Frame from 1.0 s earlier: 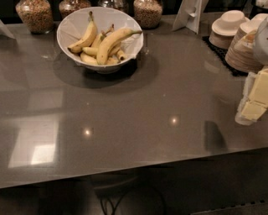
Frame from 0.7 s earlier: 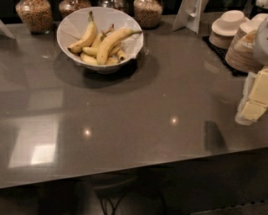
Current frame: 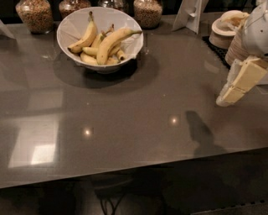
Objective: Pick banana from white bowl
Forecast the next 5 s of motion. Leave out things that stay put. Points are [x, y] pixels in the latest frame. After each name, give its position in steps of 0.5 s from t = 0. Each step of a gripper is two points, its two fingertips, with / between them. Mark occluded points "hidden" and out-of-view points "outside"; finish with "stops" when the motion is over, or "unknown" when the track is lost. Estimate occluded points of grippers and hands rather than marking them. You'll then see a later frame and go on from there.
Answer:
robot gripper: [219, 103]/[220, 22] [218, 103]/[220, 22] [205, 94]/[205, 16] [188, 81]/[186, 8] [174, 68]/[172, 0] [173, 67]/[170, 0] [168, 65]/[163, 0] [160, 60]/[150, 0] [149, 53]/[132, 0] [148, 52]/[128, 0] [142, 49]/[122, 5]

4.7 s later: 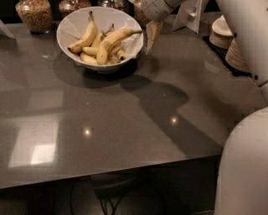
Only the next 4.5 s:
large yellow banana: [113, 42] [113, 42] [113, 42] [113, 42] [113, 42] [113, 42] [112, 41] [112, 41] [115, 39] [118, 37]
robot gripper: [148, 52]/[127, 0] [138, 47]/[119, 8] [129, 43]/[112, 16] [122, 42]/[106, 25] [120, 51]/[103, 33] [119, 56]/[100, 38] [116, 55]/[100, 38] [116, 52]/[102, 38] [119, 48]/[105, 37] [123, 44]/[108, 34]

